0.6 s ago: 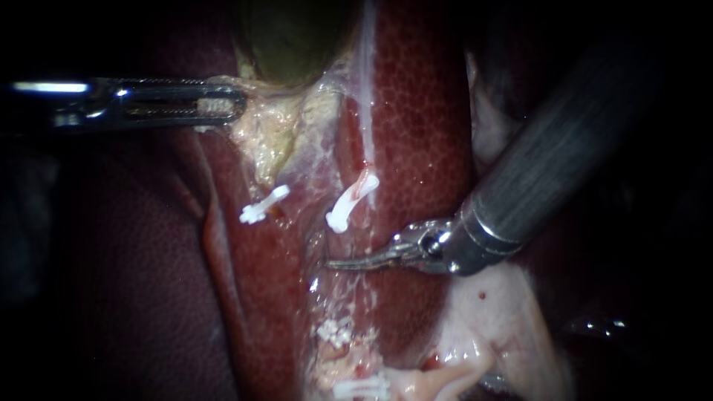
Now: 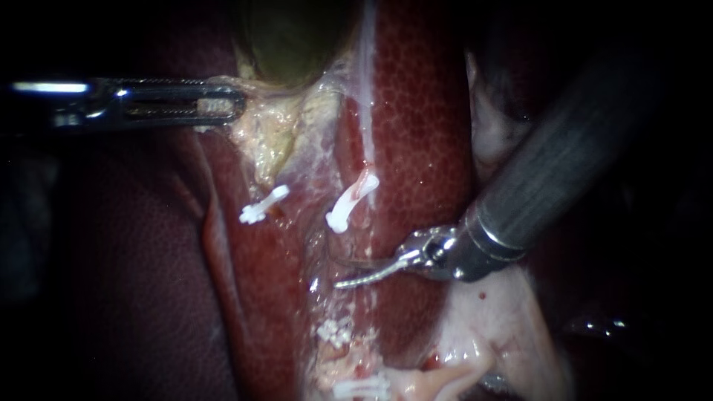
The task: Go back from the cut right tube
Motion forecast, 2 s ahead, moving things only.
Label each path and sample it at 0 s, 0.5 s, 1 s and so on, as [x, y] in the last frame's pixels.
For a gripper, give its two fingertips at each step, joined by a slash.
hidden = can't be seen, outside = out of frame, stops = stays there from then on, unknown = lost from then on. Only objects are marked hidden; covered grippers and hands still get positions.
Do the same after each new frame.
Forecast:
green gallbladder: [292, 69] [292, 69] [292, 69] [295, 73] [302, 81]
white surgical clip: [264, 205] [264, 205] [264, 205] [278, 209] [313, 219]
left gripper: [246, 101]/[244, 108] [246, 102]/[244, 108] [245, 102]/[243, 109] [258, 112]/[256, 120] [291, 137]/[288, 146]
right gripper: [333, 261]/[335, 286] [369, 241]/[373, 278] [404, 220]/[411, 269] [425, 207]/[433, 263] [424, 204]/[432, 261]

